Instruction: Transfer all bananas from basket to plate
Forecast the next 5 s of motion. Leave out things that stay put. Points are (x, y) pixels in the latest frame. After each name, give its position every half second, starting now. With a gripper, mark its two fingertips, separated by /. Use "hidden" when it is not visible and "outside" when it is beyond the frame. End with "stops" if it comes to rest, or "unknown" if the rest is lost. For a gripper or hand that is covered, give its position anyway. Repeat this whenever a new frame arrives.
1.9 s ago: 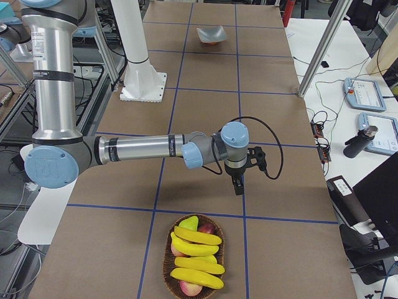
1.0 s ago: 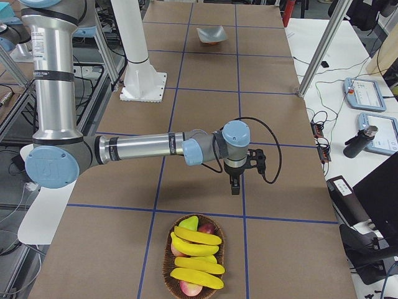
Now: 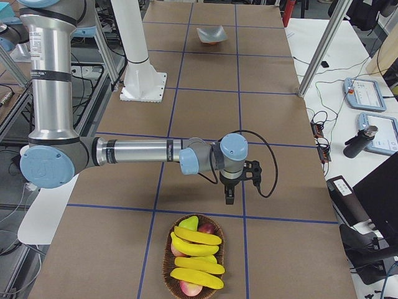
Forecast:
yellow banana: (197, 277) (197, 277) (197, 277) (197, 277) (197, 277) (197, 277) (197, 277) (198, 277) (203, 276) (208, 275) (215, 271)
robot's right gripper: (228, 182)/(228, 202) (225, 210)/(226, 235) (208, 239)/(207, 266) (199, 246)/(197, 274) (193, 252)/(193, 280) (188, 258)/(186, 287) (189, 261)/(186, 288) (187, 264)/(184, 289) (188, 268)/(186, 283) (197, 268)/(196, 280) (203, 262)/(202, 274)

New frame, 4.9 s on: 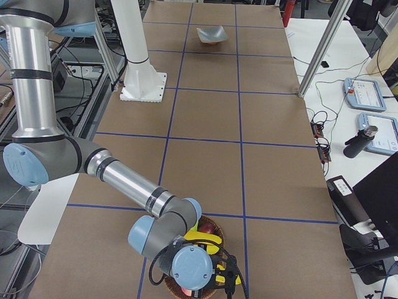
yellow banana: (213, 275) (232, 249) (245, 196) (258, 141) (258, 97) (244, 75) (237, 65) (230, 56) (225, 49) stops
robot's left gripper: outside/(223, 1) outside/(224, 2) (228, 3)/(227, 7) (233, 13)/(234, 16) (236, 21)/(238, 23) (236, 30)/(238, 30) (235, 39)/(238, 38) (232, 43)/(234, 41) (229, 47)/(231, 46) (226, 48)/(229, 48) (226, 50)/(227, 50)
robot's right gripper: (202, 263)/(201, 276) (218, 239)/(217, 252) (248, 188)/(247, 198) (265, 130)/(263, 138) (249, 89)/(248, 96) (233, 66)/(232, 73) (222, 54)/(221, 61) (216, 49)/(215, 56) (217, 43)/(217, 49) (219, 42)/(218, 49) (218, 38)/(217, 50)

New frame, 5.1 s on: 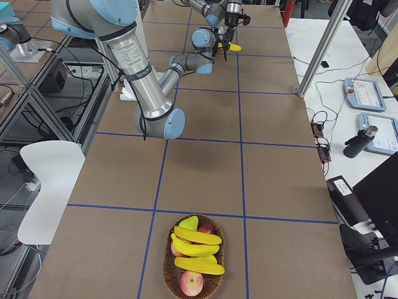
yellow banana: (227, 46) (223, 42) (221, 37) (220, 33) (218, 29) (217, 27) (215, 30) (213, 33) stops
robot's left gripper: (226, 50)/(227, 50) (224, 47)/(225, 47) (223, 37)/(224, 37) (219, 33)/(221, 34) (220, 29)/(222, 31) (218, 28)/(219, 30) (216, 28)/(217, 31) (214, 30)/(215, 35) (214, 28)/(216, 36) (216, 25)/(217, 32) (218, 24)/(218, 30)
robot's right gripper: (218, 37)/(217, 51) (214, 44)/(213, 61) (224, 70)/(221, 86) (233, 98)/(231, 115) (237, 108)/(236, 125) (238, 109)/(236, 126) (238, 109)/(236, 126) (238, 109)/(236, 126) (238, 107)/(236, 125) (244, 121)/(242, 139) (247, 165)/(246, 186)

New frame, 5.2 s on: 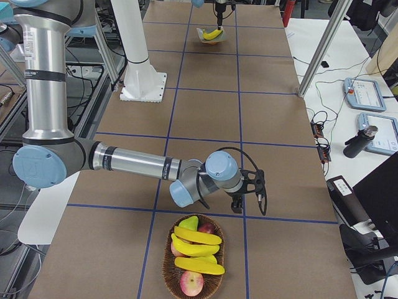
yellow banana: (200, 265) (200, 265) (200, 265) (200, 265) (200, 265) (200, 265) (200, 265) (200, 265) (200, 265) (202, 263) (206, 259)
robot's right gripper: (242, 184)/(241, 206) (224, 227)/(223, 253) (213, 246)/(211, 273) (210, 257)/(206, 283) (211, 254)/(207, 277) (208, 252)/(204, 274) (207, 255)/(204, 276) (207, 256)/(204, 274) (207, 259)/(206, 270) (211, 255)/(210, 267) (209, 253)/(208, 265)

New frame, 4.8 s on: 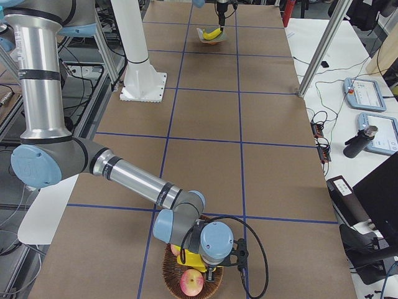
yellow banana: (203, 262) (209, 254) (216, 245) (225, 222) (237, 188) (247, 155) (244, 127) (241, 99) (236, 80) (230, 69) (226, 63)
robot's left gripper: (220, 25)/(221, 30) (220, 25)/(222, 30) (221, 25)/(223, 31) (222, 26)/(224, 31) (223, 26)/(225, 31) (227, 28)/(230, 33) (231, 40)/(232, 42) (230, 48)/(230, 48) (226, 51)/(225, 50) (223, 54)/(220, 51) (220, 56)/(216, 52)
robot's right gripper: (209, 254)/(209, 266) (211, 249)/(211, 261) (223, 236)/(224, 248) (230, 225)/(231, 237) (242, 199)/(244, 210) (251, 148)/(252, 157) (250, 106)/(250, 114) (245, 90)/(245, 97) (239, 75)/(238, 82) (232, 64)/(231, 70) (229, 59)/(228, 65)

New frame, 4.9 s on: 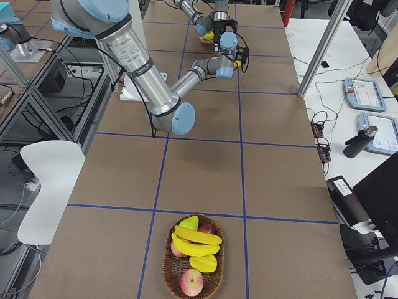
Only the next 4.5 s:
yellow banana: (226, 63) (225, 62) (224, 61) (223, 60) (223, 60) (221, 56) (220, 49) (223, 35) (222, 31) (220, 26)
robot's left gripper: (220, 56)/(216, 52) (220, 58)/(216, 54) (220, 58)/(217, 55) (220, 59)/(217, 57) (218, 60)/(217, 59) (218, 59)/(216, 58) (217, 52)/(216, 51) (221, 37)/(223, 37) (220, 33)/(223, 34) (219, 28)/(221, 30)
robot's right gripper: (229, 59)/(228, 66) (228, 57)/(227, 64) (227, 56)/(226, 63) (226, 55)/(225, 62) (226, 55)/(225, 62) (229, 49)/(226, 64) (233, 60)/(229, 75) (237, 71)/(233, 86) (239, 74)/(235, 90) (238, 76)/(234, 91)

